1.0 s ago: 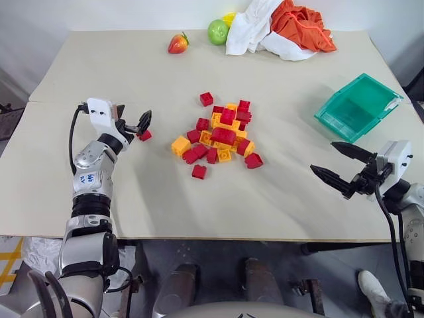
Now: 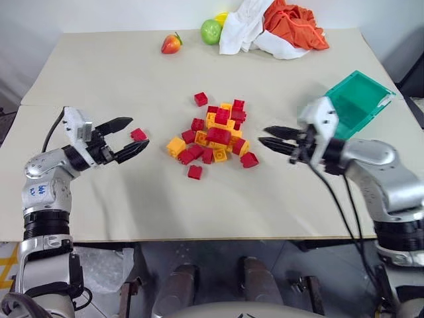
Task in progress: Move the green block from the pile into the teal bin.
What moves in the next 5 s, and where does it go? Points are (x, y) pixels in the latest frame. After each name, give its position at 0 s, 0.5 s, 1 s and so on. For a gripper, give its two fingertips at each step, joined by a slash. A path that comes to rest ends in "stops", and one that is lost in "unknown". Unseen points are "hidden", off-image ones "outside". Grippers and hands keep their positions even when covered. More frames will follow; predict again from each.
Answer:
green block: hidden hidden (209, 132) (211, 131) (211, 131) (211, 131) (211, 131) (208, 134) (206, 138) (201, 135) (198, 132)
large yellow block: (220, 122) (216, 121) hidden hidden (262, 116) (262, 116) (262, 116) (259, 115) (256, 115) (252, 114) (251, 114)
small red block: (222, 116) hidden hidden hidden hidden (294, 116) (294, 116) (290, 115) (287, 115) (283, 115) (283, 114)
rounded red block: (218, 135) hidden hidden hidden (275, 146) (275, 146) hidden hidden hidden hidden hidden
red and yellow block: (240, 147) hidden hidden (253, 152) (264, 155) (264, 155) (264, 155) (261, 155) (258, 154) (254, 154) (254, 154)
long yellow block: (219, 144) hidden hidden (234, 137) (232, 144) (232, 144) (232, 144) (228, 144) (225, 144) (221, 146) (221, 146)
small yellow block: (201, 138) hidden (192, 138) (193, 138) (194, 138) (194, 138) (194, 138) (191, 140) (188, 142) (183, 136) (182, 132)
left gripper: (133, 119)/(149, 140) (131, 136)/(140, 166) (132, 135)/(140, 166) (134, 132)/(142, 163) (135, 130)/(144, 160) (136, 129)/(146, 158) (134, 135)/(146, 165) stops
right gripper: (263, 129)/(258, 138) (195, 132)/(193, 137) (194, 127)/(192, 132) (240, 120)/(238, 126) (281, 115)/(275, 125) (268, 123)/(256, 147) (216, 121)/(203, 145) (213, 123)/(200, 145) (211, 125)/(197, 145) (211, 130)/(195, 149) (204, 124)/(191, 143)

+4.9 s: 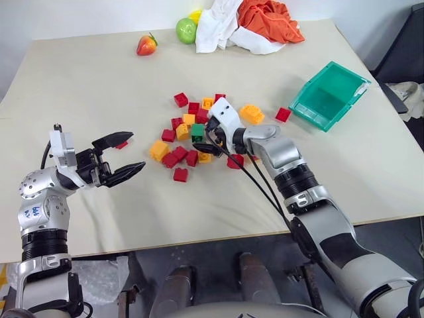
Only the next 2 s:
green block: (198, 133) (196, 131) (233, 97) (352, 76) (327, 106)
large yellow block: (252, 114) (250, 113) (261, 117) stops
small red block: (283, 115) (282, 114) hidden (296, 117) (294, 116)
red and yellow block: (254, 154) (253, 154) (263, 155) stops
long yellow block: (221, 146) (221, 145) (231, 144) stops
small yellow block: (182, 132) (181, 132) (190, 131) stops
left gripper: (133, 133)/(146, 162) (133, 133)/(146, 161) (154, 131)/(165, 160) (217, 104)/(231, 133) (224, 91)/(240, 115)
right gripper: (205, 125)/(192, 144) (196, 121)/(187, 135) (235, 85)/(223, 103) (351, 70)/(343, 82) (348, 74)/(328, 87)

